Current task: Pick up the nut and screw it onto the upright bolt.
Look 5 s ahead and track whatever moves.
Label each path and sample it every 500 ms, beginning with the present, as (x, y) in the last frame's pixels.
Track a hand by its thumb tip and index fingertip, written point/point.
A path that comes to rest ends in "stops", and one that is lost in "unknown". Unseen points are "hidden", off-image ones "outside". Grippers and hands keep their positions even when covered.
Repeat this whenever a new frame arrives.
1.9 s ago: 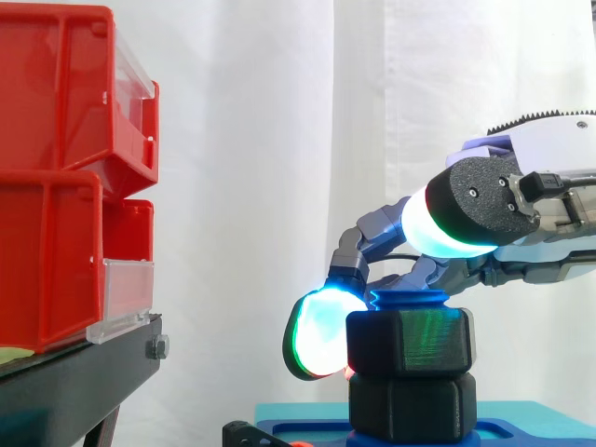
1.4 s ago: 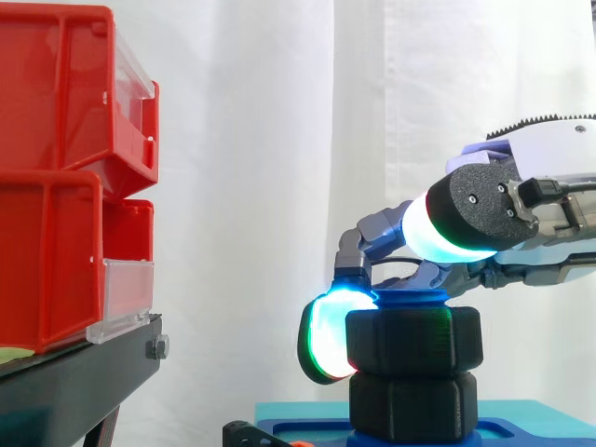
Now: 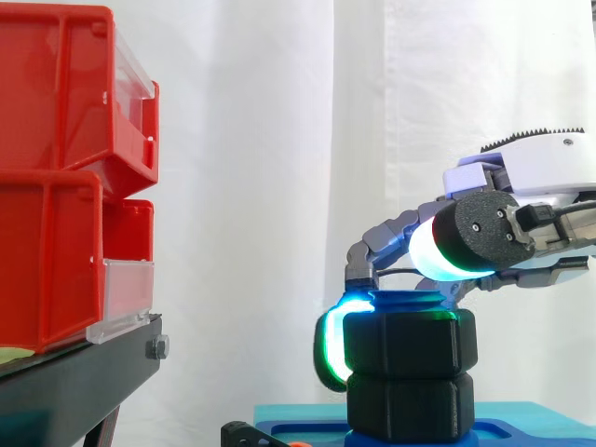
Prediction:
robot hand with glowing fingertips: (419, 259)/(348, 377) (415, 250)/(321, 361) (413, 224)/(304, 358) (417, 232)/(324, 371) (424, 253)/(344, 377) (422, 259)/(358, 379) (423, 267)/(367, 380) (421, 264)/(344, 380) (422, 254)/(324, 372) (423, 243)/(304, 364) (427, 253)/(313, 372)

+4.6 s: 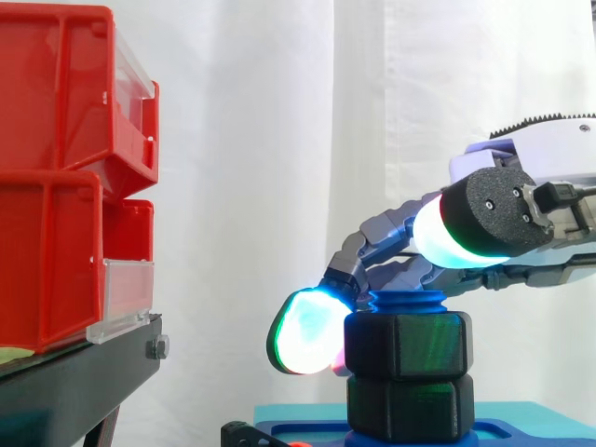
robot hand with glowing fingertips: (423, 241)/(300, 362) (427, 256)/(316, 374) (431, 268)/(329, 381) (433, 273)/(336, 381) (435, 273)/(341, 381) (437, 275)/(343, 383) (440, 279)/(352, 392) (443, 283)/(366, 404) (452, 237)/(336, 382) (474, 123)/(331, 264) (515, 116)/(391, 238)

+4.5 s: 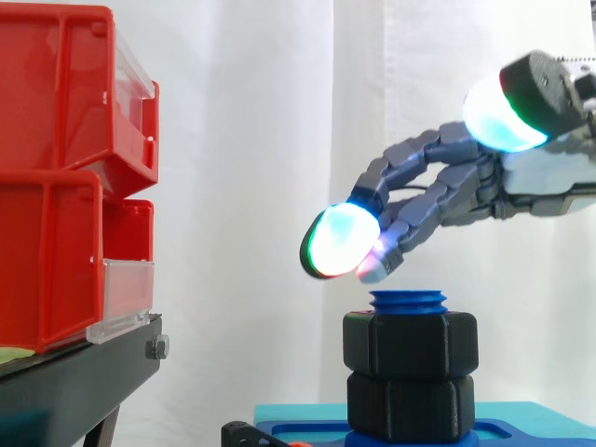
robot hand with glowing fingertips: (474, 123)/(331, 264) (515, 116)/(391, 238) (555, 109)/(452, 212) (594, 102)/(513, 185) (594, 102)/(511, 180) (594, 102)/(508, 174) (594, 100)/(510, 167) (594, 98)/(513, 161) stops

